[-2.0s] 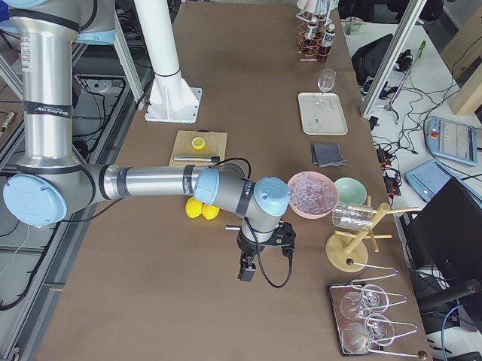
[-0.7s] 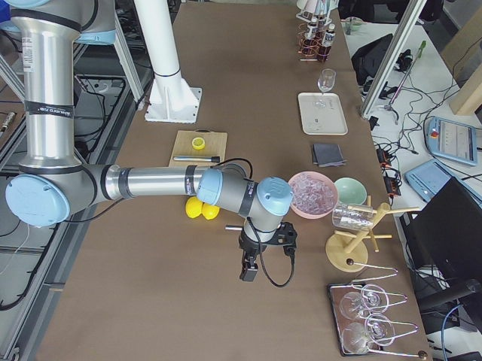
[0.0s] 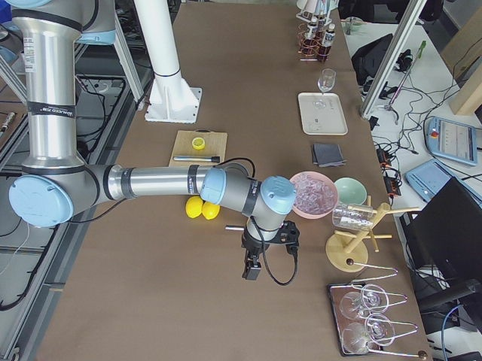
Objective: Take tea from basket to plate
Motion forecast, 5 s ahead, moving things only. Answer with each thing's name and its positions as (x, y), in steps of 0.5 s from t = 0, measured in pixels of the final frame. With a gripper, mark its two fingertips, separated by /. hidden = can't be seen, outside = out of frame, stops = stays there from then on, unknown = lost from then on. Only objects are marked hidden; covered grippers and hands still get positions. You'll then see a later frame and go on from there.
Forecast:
tea bottle with white cap: (326, 44) (326, 44) (326, 44) (326, 44) (326, 44) (326, 44) (326, 44) (326, 44) (325, 42) (323, 37) (318, 27)
copper wire bottle basket: (315, 41) (315, 41) (315, 41) (315, 41) (315, 41) (315, 41) (315, 41) (315, 41) (314, 39) (312, 34) (308, 24)
robot's left gripper: outside outside outside outside outside outside outside/(316, 1) outside/(318, 1) (324, 1)/(321, 1) outside outside

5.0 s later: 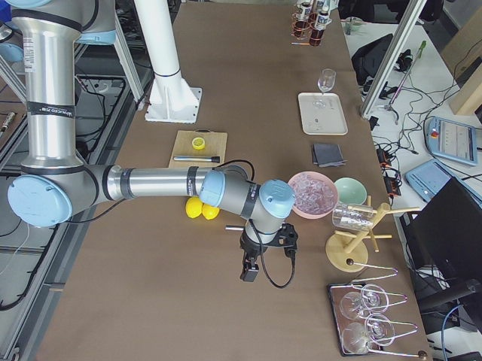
tea bottle with white cap: (319, 27) (309, 26) (299, 25) (287, 32) (274, 55) (266, 74) (266, 89) (265, 96) (264, 100) stops
copper wire bottle basket: (309, 24) (299, 22) (289, 21) (277, 27) (263, 49) (255, 68) (254, 83) (253, 89) (252, 95) stops
robot's left gripper: outside outside outside outside (273, 3)/(268, 3) (267, 28)/(263, 28) (266, 42)/(262, 42) (262, 52)/(257, 52) (259, 58)/(254, 57) stops

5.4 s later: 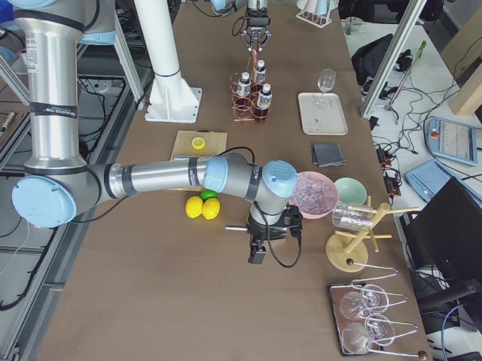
robot's right gripper: (249, 234)/(251, 261) (262, 200)/(269, 223) (272, 159)/(278, 178) (268, 129)/(269, 146) (273, 105)/(268, 119) (276, 87)/(269, 100) (270, 81)/(263, 94) (269, 82)/(263, 94) (267, 85)/(264, 92) (269, 87)/(266, 92) (271, 88)/(268, 93)

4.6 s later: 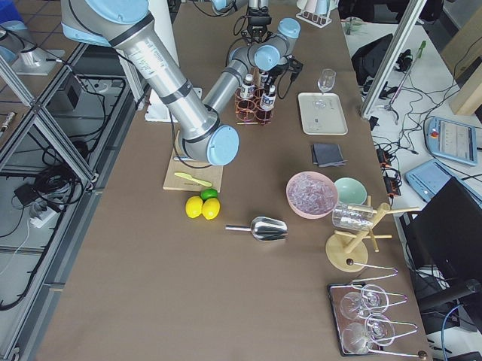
tea bottle with white cap: (267, 105) (266, 105) (266, 105) (266, 105) (266, 104) (267, 104) (268, 102) (276, 89) (300, 98) (321, 107) (326, 110)
copper wire bottle basket: (255, 102) (255, 101) (255, 100) (255, 100) (256, 100) (257, 101) (258, 101) (260, 101) (261, 98) (265, 93) (276, 72)
robot's left gripper: (258, 58)/(253, 58) (258, 58)/(254, 58) (259, 57)/(255, 57) (260, 57)/(255, 57) (261, 56)/(257, 56) (262, 56)/(257, 56) (262, 57)/(258, 57) (262, 57)/(258, 57) (263, 56)/(258, 56) (269, 46)/(264, 47) (280, 27)/(276, 28)
robot's right gripper: (269, 87)/(267, 92) (271, 88)/(268, 93) (270, 88)/(267, 93) (270, 86)/(266, 92) (270, 84)/(266, 93) (269, 86)/(266, 92) (271, 85)/(268, 90) (282, 72)/(278, 77) (304, 70)/(300, 76) (328, 87)/(325, 92) (334, 94)/(332, 99)

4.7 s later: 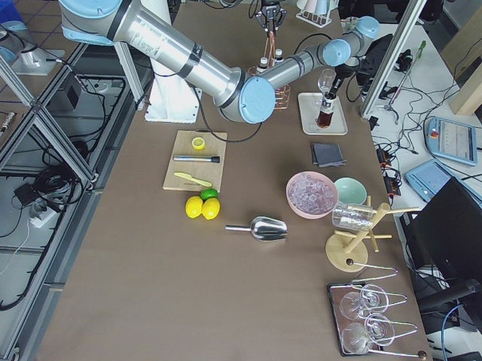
copper wire bottle basket: (270, 86) (279, 64) (289, 42) (296, 29) (304, 25) (311, 30) (319, 35) (320, 39) (320, 43) (319, 46) (319, 47)
robot's left gripper: (273, 40)/(268, 41) (285, 18)/(280, 18) outside outside outside outside outside outside (332, 3)/(328, 4) (332, 5)/(328, 6) (335, 4)/(323, 7)
robot's right gripper: (332, 90)/(329, 95) (334, 95)/(332, 101) (331, 90)/(329, 95) (328, 88)/(326, 97) (324, 71)/(321, 84) (311, 86)/(311, 101) (291, 142)/(296, 160) (273, 194)/(279, 217) (248, 223)/(251, 251) (236, 229)/(237, 258) (235, 229)/(237, 257)

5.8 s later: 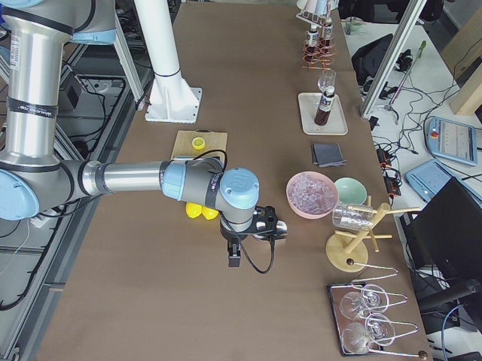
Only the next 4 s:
robot's left gripper: outside/(317, 0) outside outside outside outside outside stops
robot's right gripper: (233, 232)/(233, 261) (230, 237)/(230, 266) (231, 237)/(231, 265) (231, 236)/(231, 265) (227, 234)/(227, 262) (221, 231)/(221, 259) (219, 232)/(218, 260) stops

